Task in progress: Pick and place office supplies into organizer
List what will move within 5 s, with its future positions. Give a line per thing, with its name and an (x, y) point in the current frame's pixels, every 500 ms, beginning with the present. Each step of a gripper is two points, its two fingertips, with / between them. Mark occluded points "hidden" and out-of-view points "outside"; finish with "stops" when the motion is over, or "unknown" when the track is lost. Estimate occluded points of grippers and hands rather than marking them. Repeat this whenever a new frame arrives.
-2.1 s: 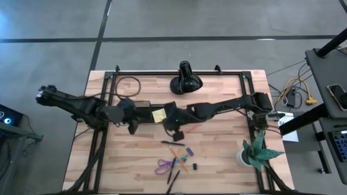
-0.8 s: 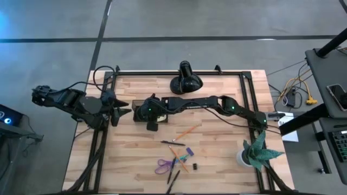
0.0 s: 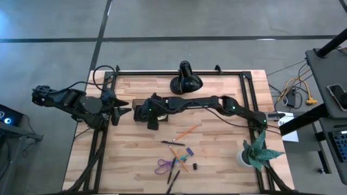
robot's left gripper: (128, 103)/(131, 108) (131, 105)/(133, 110) (134, 107)/(137, 113) (136, 109)/(139, 115) stops
robot's right gripper: (147, 118)/(148, 112) (180, 133)/(179, 126) (201, 158)/(199, 151) (200, 172)/(202, 165) (194, 168)/(199, 166) (205, 163)/(210, 159) (204, 163)/(208, 160) (201, 164)/(205, 161) (203, 162)/(204, 161) (195, 157)/(195, 157) (167, 129)/(167, 129)

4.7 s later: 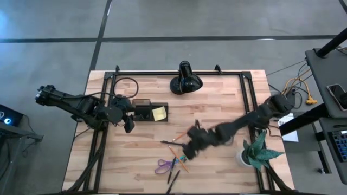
robot's left gripper: (137, 109)/(140, 115) (135, 109)/(138, 114) (128, 108)/(131, 113) (126, 107)/(129, 112) (128, 107)/(130, 113) (131, 107)/(133, 112) (135, 111)/(138, 115) (135, 120)/(136, 126) (134, 120)/(134, 127) (131, 119)/(132, 125) (130, 119)/(131, 125)
robot's right gripper: (184, 145)/(184, 145) (153, 125)/(153, 125) (139, 118)/(139, 117) (142, 113)/(142, 113) (140, 118)/(143, 114) (154, 123)/(155, 116) (167, 138)/(167, 129) (173, 153)/(178, 145) (174, 156)/(182, 153) (183, 160)/(191, 159) (182, 162)/(190, 160)

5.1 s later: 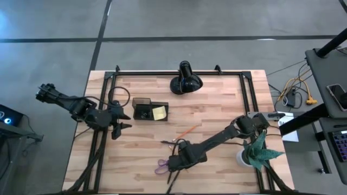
purple-handled scissors: (169, 164) (168, 161) (167, 158) stops
robot's left gripper: (130, 119)/(131, 125) (131, 118)/(132, 124) (131, 118)/(132, 124) (131, 119)/(132, 124) (123, 116)/(125, 121) stops
robot's right gripper: (183, 162)/(190, 160) (182, 160)/(187, 159) (183, 159)/(183, 159) (172, 143)/(172, 143) (148, 119)/(148, 119) (139, 113)/(140, 113) (138, 117)/(143, 115) (179, 132)/(183, 127) (187, 154)/(192, 150) (187, 152)/(191, 148) (185, 154)/(188, 151)

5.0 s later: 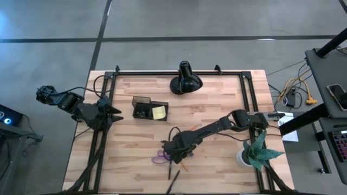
purple eraser: (189, 153) (189, 154) hidden hidden (142, 113) stops
robot's right gripper: (185, 154)/(188, 151) (186, 153)/(187, 152) (157, 135)/(158, 134) (142, 110)/(143, 110) (155, 120)/(156, 119) (179, 144)/(179, 136) (178, 164)/(180, 157) (173, 158)/(176, 153) (171, 156)/(174, 152) (172, 155)/(175, 151) (175, 154)/(175, 154)

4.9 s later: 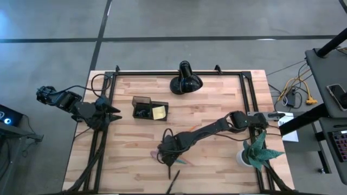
robot's right gripper: (174, 155)/(175, 153) (170, 152)/(170, 152) (167, 144)/(167, 144) (167, 147)/(170, 144) (166, 149)/(170, 145) (167, 150)/(170, 146) (163, 154)/(167, 152) (163, 155)/(168, 152) (167, 158)/(171, 156) (169, 158)/(171, 157) (166, 156)/(167, 155)

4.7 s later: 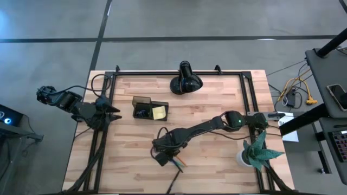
black pen: (174, 162) hidden hidden hidden hidden hidden (137, 105) stops
robot's left gripper: (121, 112)/(123, 117) (121, 112)/(123, 117) (121, 112)/(123, 117) (121, 112)/(123, 117) (121, 111)/(123, 116) (126, 113)/(128, 118) (150, 123)/(151, 129) (168, 132)/(170, 138) (177, 130)/(180, 136) (174, 132)/(177, 137) (173, 133)/(176, 138)
robot's right gripper: (169, 158)/(170, 157) (161, 144)/(161, 144) (136, 88)/(136, 87) (136, 89)/(137, 89) (136, 101)/(139, 98) (173, 101)/(176, 98) (203, 124)/(204, 124) (205, 126)/(205, 126) (200, 123)/(200, 123) (197, 125)/(197, 125) (197, 125)/(197, 125)

